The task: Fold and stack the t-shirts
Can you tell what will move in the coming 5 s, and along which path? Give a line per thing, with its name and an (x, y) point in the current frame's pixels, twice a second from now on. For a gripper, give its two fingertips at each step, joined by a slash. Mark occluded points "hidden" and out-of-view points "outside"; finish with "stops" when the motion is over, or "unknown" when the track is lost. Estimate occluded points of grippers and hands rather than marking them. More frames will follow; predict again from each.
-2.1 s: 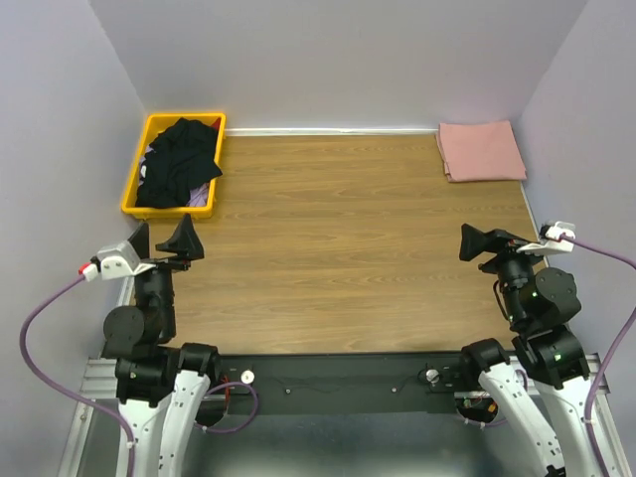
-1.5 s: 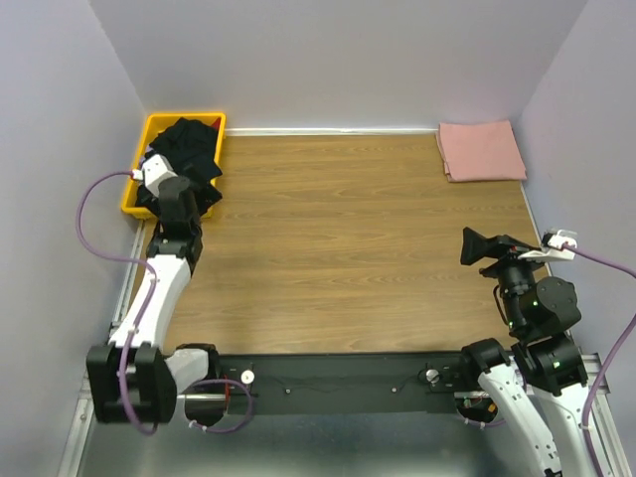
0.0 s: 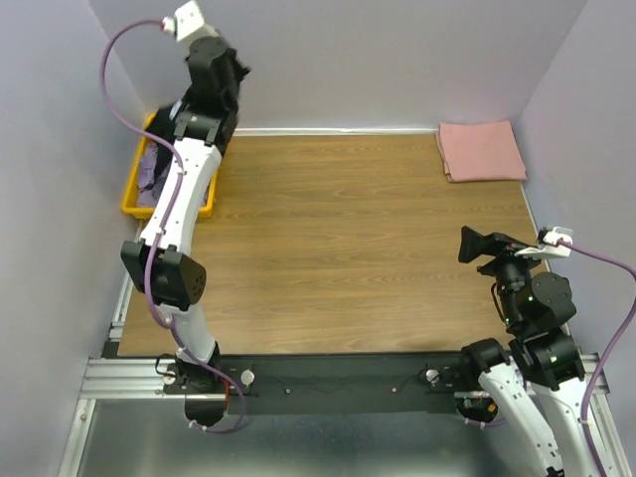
black t-shirt: (197, 111) (289, 162) (347, 246) (339, 250) (337, 250) (335, 249) (334, 248) (333, 243) stops
robot's left gripper: (222, 52)/(222, 52) (289, 44)/(289, 44) (279, 223)/(279, 223) (259, 223)/(259, 223) (255, 222)/(255, 222) (253, 218)/(253, 218) (248, 215)/(248, 215) (252, 175)/(272, 173) (262, 235)/(274, 232) (272, 266)/(280, 263) (276, 267)/(285, 264)
robot's right gripper: (467, 226)/(500, 233) (467, 225)/(500, 233) (436, 213)/(468, 215) (395, 241)/(419, 247) (433, 218)/(451, 231) (448, 198)/(457, 209) (449, 203)/(449, 203) (450, 195)/(450, 195) (449, 197)/(449, 197) (447, 203)/(447, 203) (447, 203)/(447, 203)

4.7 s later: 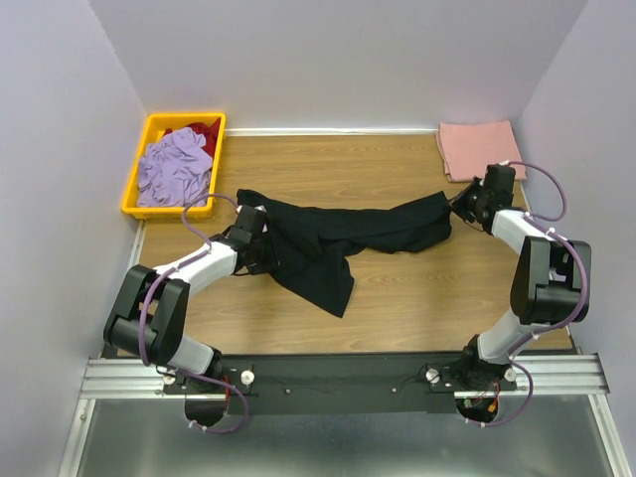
black t-shirt: (336, 241) (337, 241) (338, 241) (337, 241) (337, 241) (337, 241) (331, 211) (331, 158) (344, 141) (351, 217) (352, 261)
robot's left gripper: (272, 268)/(281, 266) (281, 266)/(286, 265) (287, 255)/(289, 254) (286, 260)/(294, 259) (283, 254)/(297, 252) (287, 265)/(294, 264) (276, 213)/(276, 213) (199, 52)/(199, 52) (73, 68)/(73, 68) (106, 64)/(106, 64) (247, 166)/(247, 166)
robot's right gripper: (447, 203)/(447, 203) (447, 204)/(447, 204) (447, 205)/(447, 205) (447, 205)/(447, 205) (446, 205)/(446, 205) (446, 206)/(446, 206) (449, 194)/(449, 194) (500, 79)/(500, 79) (628, 70)/(628, 70) (595, 85)/(595, 85) (465, 178)/(465, 178)

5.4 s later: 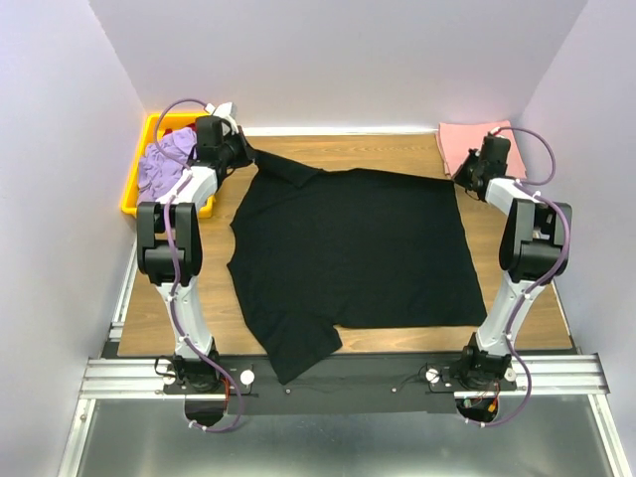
black t-shirt: (346, 255) (347, 261) (348, 268) stops
robot's left gripper: (256, 153)/(256, 153) (256, 175)/(256, 175) (253, 210)/(253, 210) (259, 240)/(259, 240) (263, 242)/(263, 242) (271, 253)/(271, 253) (270, 247)/(270, 247) (268, 234)/(268, 234) (267, 242)/(267, 242) (270, 226)/(270, 226) (279, 190)/(279, 190)
robot's right gripper: (455, 176)/(455, 176) (461, 180)/(461, 180) (465, 201)/(465, 201) (463, 222)/(463, 222) (463, 222)/(463, 222) (463, 222)/(463, 222) (463, 222)/(467, 224) (466, 222)/(466, 222) (463, 226)/(465, 227) (455, 206)/(475, 218) (356, 211)/(368, 209)

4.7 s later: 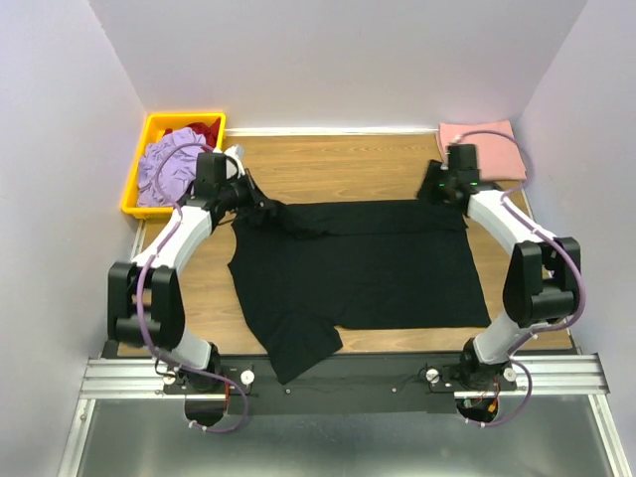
robot's left gripper: (274, 204)/(274, 204) (282, 190)/(282, 190) (282, 198)/(282, 198) (285, 199)/(285, 199) (284, 199)/(284, 199) (277, 202)/(277, 202) (270, 246)/(270, 246) (268, 266)/(268, 266) (263, 262)/(274, 257) (238, 231)/(250, 224) (242, 212)/(247, 210)
robot's right gripper: (420, 194)/(439, 201) (314, 226)/(324, 220) (291, 229)/(299, 222) (295, 236)/(301, 230) (299, 231)/(299, 231) (304, 230)/(304, 230) (318, 248)/(318, 248) (319, 260)/(319, 260) (319, 264)/(331, 250) (387, 205)/(404, 206) (418, 199)/(433, 206)

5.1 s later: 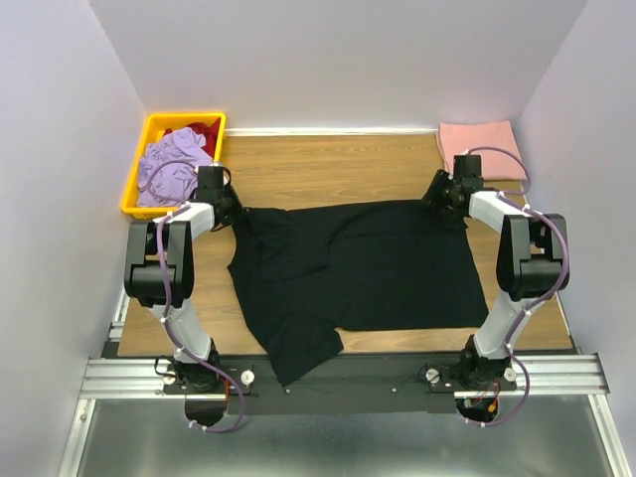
robot's left gripper: (244, 213)/(244, 213) (235, 201)/(235, 201) (223, 191)/(236, 185) (251, 256)/(261, 252) (257, 261)/(267, 257) (262, 263)/(269, 260) (267, 262)/(267, 262) (271, 265)/(271, 265) (271, 271)/(271, 271) (269, 263)/(269, 263) (265, 276)/(271, 273)
robot's right gripper: (421, 202)/(436, 210) (440, 206)/(453, 216) (429, 202)/(440, 211) (338, 217)/(342, 220) (324, 240)/(327, 243) (321, 247)/(324, 249) (322, 250)/(322, 250) (324, 248)/(324, 248) (325, 248)/(325, 248) (325, 243)/(325, 243) (325, 247)/(332, 250)

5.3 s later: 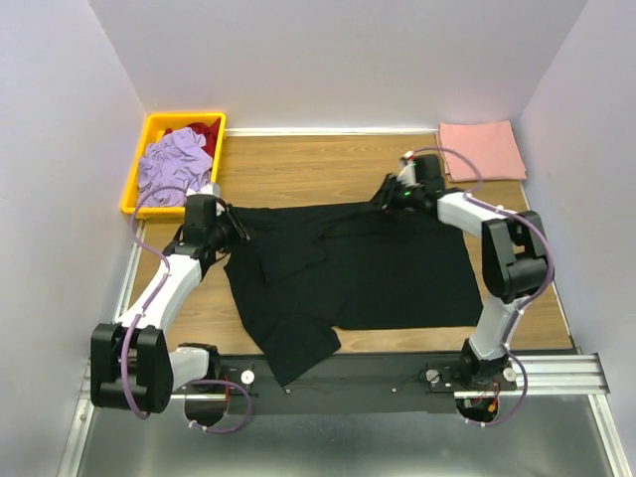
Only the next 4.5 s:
black t-shirt: (346, 273) (346, 273) (346, 270) (348, 263) (349, 258) stops
robot's left gripper: (248, 237)/(256, 233) (253, 210)/(254, 209) (247, 218)/(247, 218) (242, 196)/(244, 195) (242, 218)/(259, 214) (235, 278)/(251, 273) (238, 290)/(248, 287) (245, 289)/(245, 289) (249, 279)/(249, 279) (255, 277)/(255, 277)
robot's right gripper: (362, 211)/(369, 215) (415, 188)/(420, 194) (434, 199)/(438, 206) (439, 190)/(443, 198) (417, 197)/(429, 203) (400, 254)/(415, 259) (401, 255)/(416, 260) (410, 256)/(429, 262) (455, 270)/(471, 282) (472, 296)/(482, 308)

